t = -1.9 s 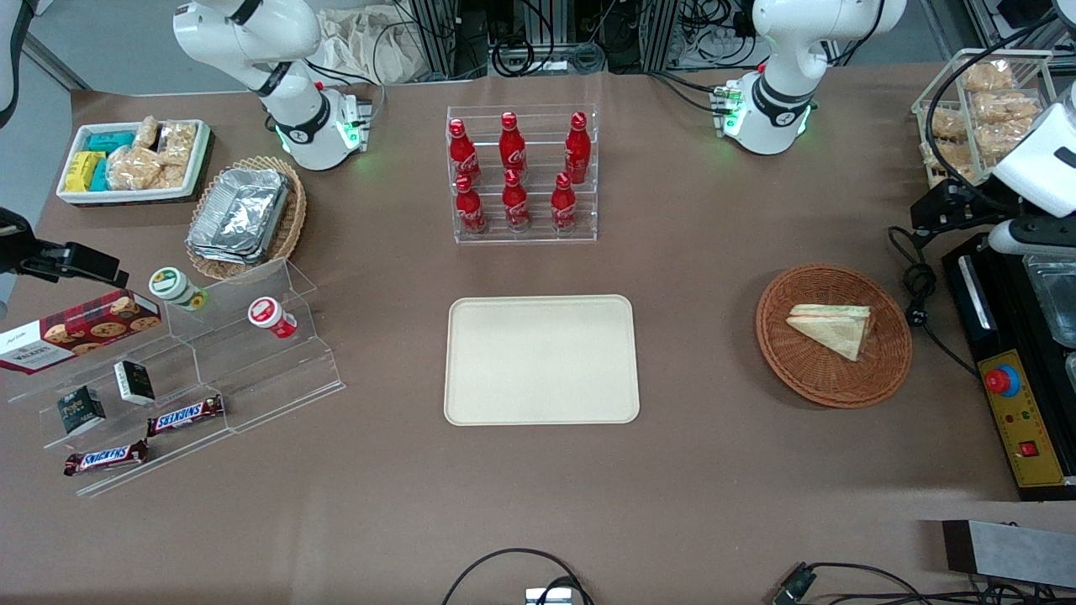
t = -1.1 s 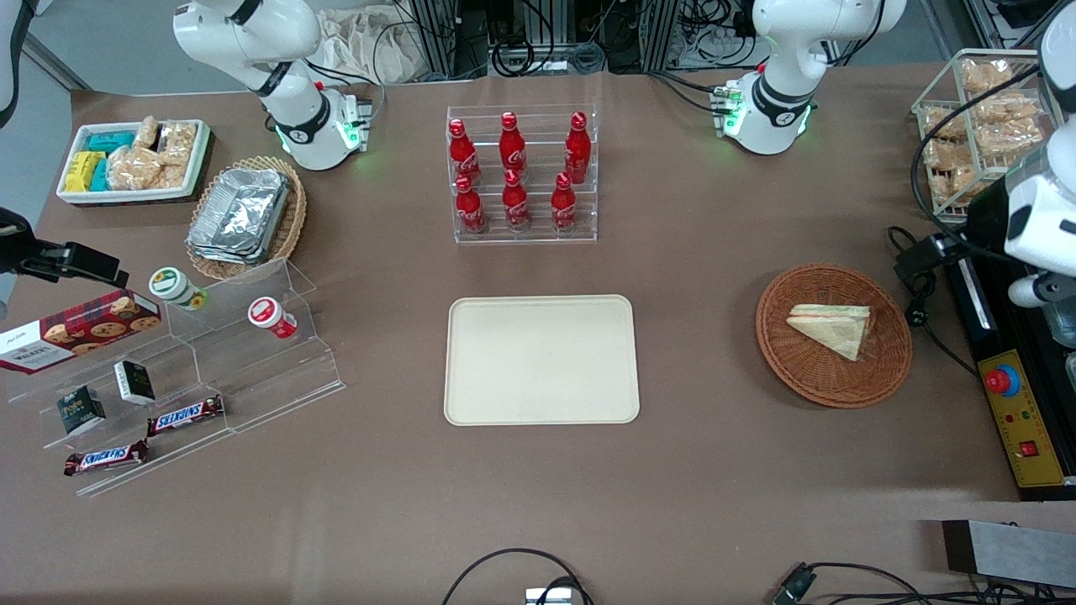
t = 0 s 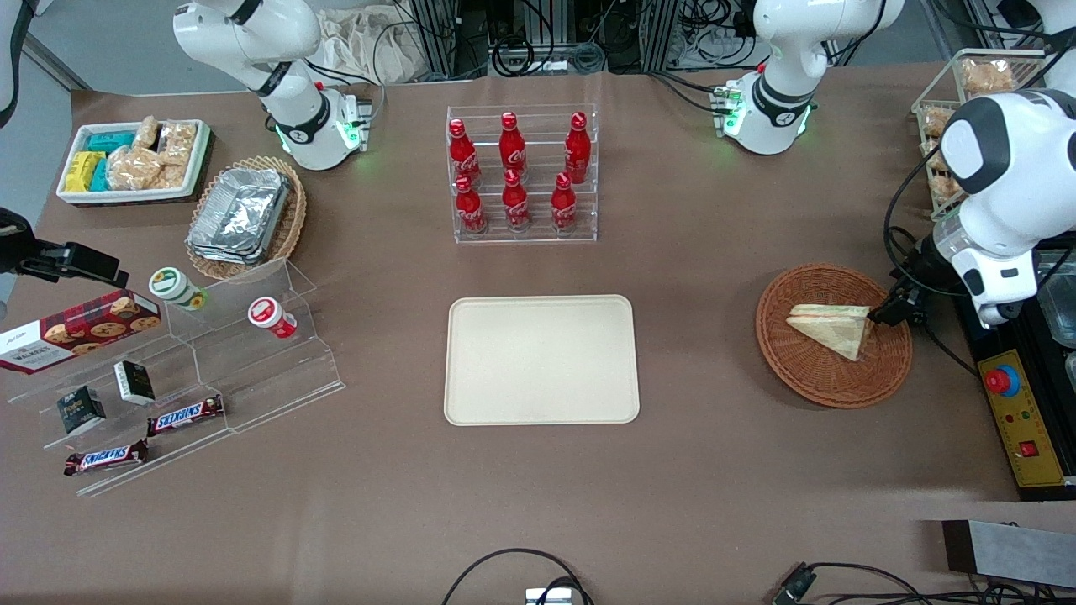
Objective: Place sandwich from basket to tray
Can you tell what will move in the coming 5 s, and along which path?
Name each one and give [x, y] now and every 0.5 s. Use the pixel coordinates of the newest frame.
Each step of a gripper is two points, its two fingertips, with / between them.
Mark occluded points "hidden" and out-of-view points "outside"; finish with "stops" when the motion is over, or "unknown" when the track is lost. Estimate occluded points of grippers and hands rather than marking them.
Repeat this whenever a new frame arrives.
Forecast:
wrapped triangular sandwich: [834, 328] [834, 328] [834, 328] [834, 328] [833, 328] [831, 328] [831, 327] [837, 318] [819, 319] [780, 319] [715, 319]
gripper: [872, 318]/[892, 278] [866, 326]/[877, 287] [856, 333]/[866, 295] [851, 337]/[861, 300] [848, 339]/[858, 302] [844, 335]/[851, 312] [843, 329]/[846, 320] [851, 317]/[855, 311] [856, 310]/[862, 305] [795, 313]/[804, 310] [731, 316]/[740, 313]

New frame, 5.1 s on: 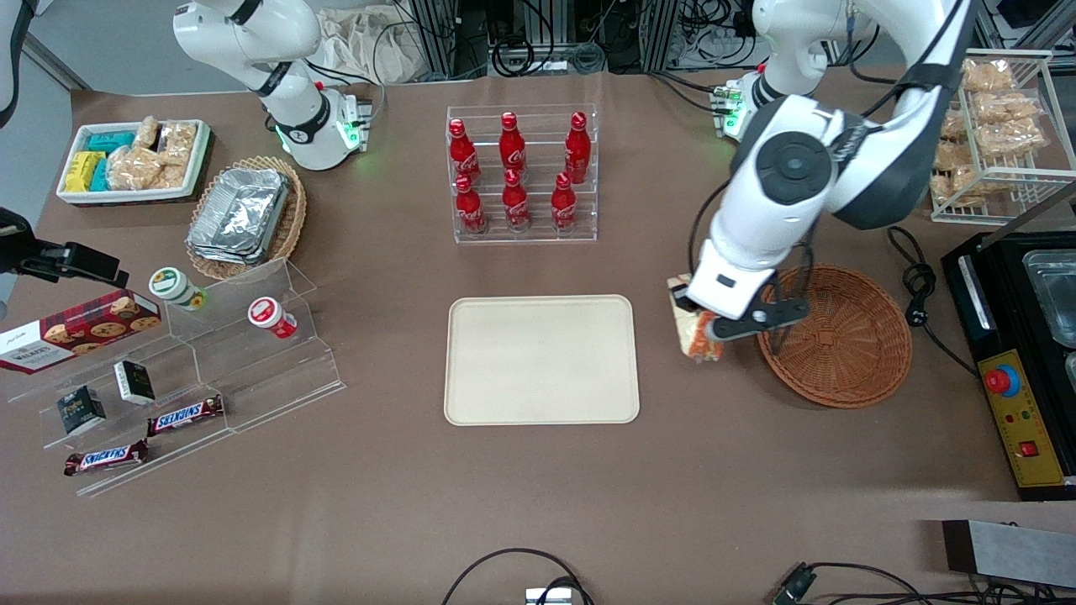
wrapped triangular sandwich: [696, 319] [646, 323] [614, 330] [600, 335] [595, 339] stops
gripper: [702, 312]/[711, 310] [650, 311]/[659, 309] [609, 319]/[617, 319] [602, 330]/[611, 330] [596, 338]/[606, 338] [587, 340]/[596, 340] [584, 342]/[594, 341] [581, 341]/[592, 341] [570, 345]/[609, 342] [572, 353]/[619, 349] [637, 373]/[692, 357]

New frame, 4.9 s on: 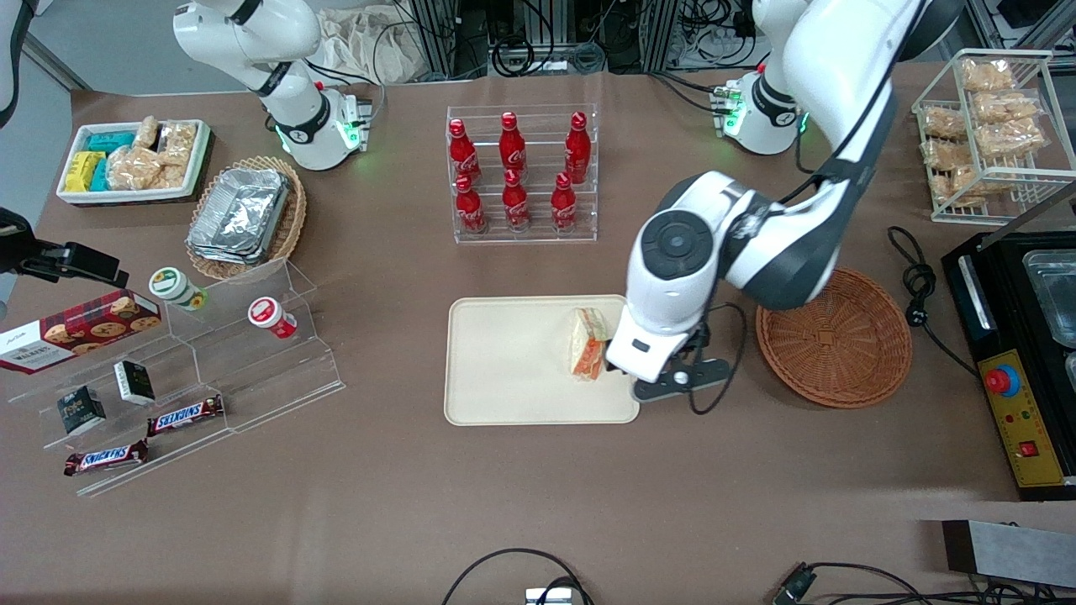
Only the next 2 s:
gripper: [627, 369]/[681, 355] [704, 389]/[758, 364] [782, 375]/[844, 359] [871, 338]/[939, 337] [907, 280]/[981, 280]

